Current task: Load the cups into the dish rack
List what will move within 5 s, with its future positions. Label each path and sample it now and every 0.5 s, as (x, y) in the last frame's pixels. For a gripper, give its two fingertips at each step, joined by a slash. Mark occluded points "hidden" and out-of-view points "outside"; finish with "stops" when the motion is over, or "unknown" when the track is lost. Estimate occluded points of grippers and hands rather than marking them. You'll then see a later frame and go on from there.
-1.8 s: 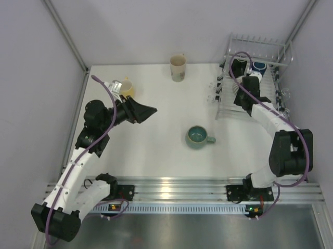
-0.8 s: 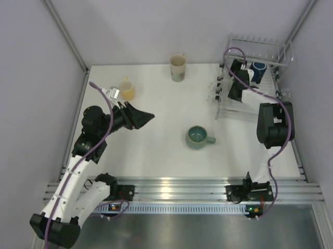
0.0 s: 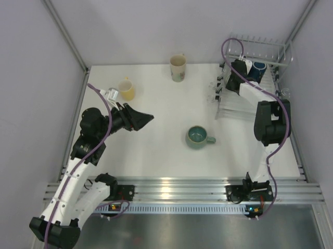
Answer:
green round mug: (198, 137) (198, 137) (198, 137) (198, 137) (198, 137) (198, 137) (198, 138) (192, 136) (181, 125) (175, 121) (171, 120)
robot's left gripper: (145, 114)/(153, 116) (145, 115)/(153, 116) (145, 115)/(153, 116) (150, 114)/(160, 113) (175, 119)/(186, 121) (182, 127)/(192, 130) (183, 137)/(192, 137) (184, 137)/(185, 138) (166, 115)/(167, 115) (166, 112)/(167, 113) (164, 110)/(165, 111)
robot's right gripper: (229, 87)/(233, 88) (227, 91)/(232, 93) (228, 91)/(234, 93) (231, 79)/(250, 84) (228, 97)/(246, 100) (228, 103)/(245, 105) (223, 115)/(239, 118) (217, 125)/(231, 127) (207, 131)/(210, 134) (185, 136)/(184, 139) (176, 137)/(175, 141)

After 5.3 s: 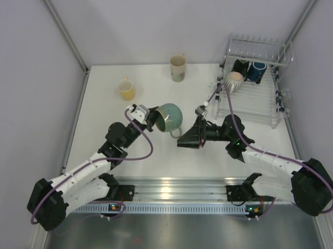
green round mug: (169, 118) (169, 118) (171, 113) (191, 101) (212, 89) (251, 93) (258, 95) (262, 86) (262, 86) hidden hidden
robot's left gripper: (160, 107)/(161, 108) (160, 107)/(161, 108) (158, 105)/(159, 106) (149, 99)/(164, 110) (151, 91)/(168, 100) (151, 103)/(168, 110) (150, 106)/(167, 113) (149, 108)/(165, 114) (147, 108)/(164, 113) (143, 109)/(161, 114) (143, 108)/(161, 112)
robot's right gripper: (177, 141)/(177, 144) (172, 132)/(172, 136) (169, 129)/(168, 131) (180, 124)/(180, 126) (204, 104)/(204, 106) (243, 106)/(246, 108) (252, 106)/(255, 107) (256, 96)/(259, 97) (255, 98)/(257, 99) (255, 93)/(261, 96) (253, 90)/(262, 96)

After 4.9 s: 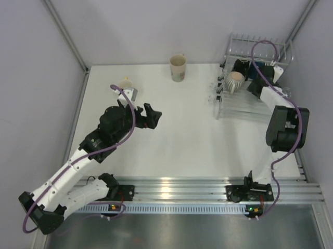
yellow mug: (126, 90) hidden (126, 90) (126, 90) (126, 90) (127, 90) (133, 91) (151, 102) (172, 108) (179, 120) (180, 127)
robot's left gripper: (143, 109)/(161, 113) (143, 98)/(162, 101) (137, 88)/(156, 87) (115, 91)/(131, 85) (116, 86)/(129, 84) (114, 93)/(124, 87) (124, 93)/(125, 93) (143, 105)/(144, 104) (166, 107)/(166, 107) (177, 120)/(177, 120) (177, 127)/(177, 127)
robot's right gripper: (253, 91)/(262, 96) (248, 87)/(264, 95) (217, 107)/(232, 109) (218, 123)/(233, 123) (218, 125)/(234, 125) (218, 125)/(234, 125) (219, 126)/(235, 125) (210, 129)/(219, 126) (206, 122)/(213, 114) (194, 113)/(200, 104) (178, 120)/(184, 109)

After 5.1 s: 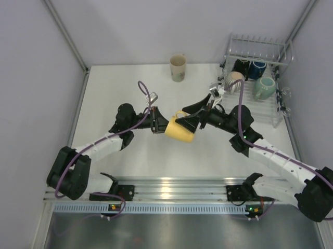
yellow mug: (180, 128) (181, 133) (190, 128) (212, 117) (229, 100) (234, 93) (235, 93) (235, 101) stops
robot's left gripper: (178, 128)/(178, 128) (178, 131)/(178, 131) (178, 130)/(179, 126) (158, 120)/(167, 115) (145, 122)/(158, 119) (142, 124)/(155, 121) (139, 125)/(153, 122) (138, 124)/(152, 121) stops
robot's right gripper: (176, 119)/(182, 109) (175, 117)/(176, 116) (182, 115)/(183, 114) (219, 100)/(220, 101) (237, 88)/(238, 90) (246, 92)/(246, 93) (245, 95)/(245, 96) (244, 104)/(244, 106) (242, 106)/(242, 108) (243, 102)/(243, 109) (250, 95)/(250, 105)

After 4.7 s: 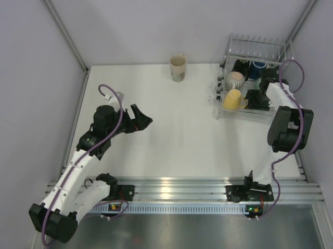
tall cream patterned mug: (178, 68) (178, 68) (178, 68) (178, 68) (178, 68) (178, 68) (178, 68) (178, 71) (173, 88) (167, 109) (166, 123)
robot's left gripper: (137, 122)/(151, 119) (137, 122)/(151, 120) (139, 106)/(154, 106) (149, 79)/(164, 76) (162, 71)/(174, 65) (165, 68)/(175, 61) (168, 70)/(175, 65) (169, 69)/(170, 68) (164, 82)/(165, 82) (156, 106)/(157, 106) (154, 124)/(155, 125)
robot's right gripper: (246, 101)/(246, 109) (252, 90)/(253, 101) (227, 84)/(238, 90) (208, 121)/(220, 119) (213, 130)/(225, 126) (214, 133)/(226, 129) (213, 134)/(226, 130) (214, 135)/(227, 132) (214, 136)/(226, 134) (210, 135)/(221, 138) (194, 136)/(202, 140)

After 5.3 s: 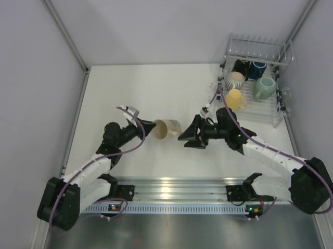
tall cream patterned mug: (167, 129) (168, 127) (168, 122) (169, 120) (170, 115) (171, 113) (187, 99) (222, 80) (255, 82) (270, 92) hidden
robot's left gripper: (155, 122)/(156, 123) (156, 117)/(157, 118) (157, 113)/(158, 114) (155, 109)/(155, 111) (156, 105)/(157, 106) (154, 101)/(160, 107) (143, 97)/(158, 113) (147, 99)/(160, 105) (148, 108)/(159, 112) (149, 113)/(159, 117) (149, 114)/(159, 119)
robot's right gripper: (178, 139)/(184, 145) (174, 136)/(179, 143) (174, 130)/(176, 138) (174, 123)/(173, 132) (171, 123)/(171, 125) (171, 121)/(170, 123) (186, 106)/(185, 108) (211, 92)/(211, 94) (250, 97)/(252, 99) (262, 100)/(264, 102) (263, 102)/(265, 104)

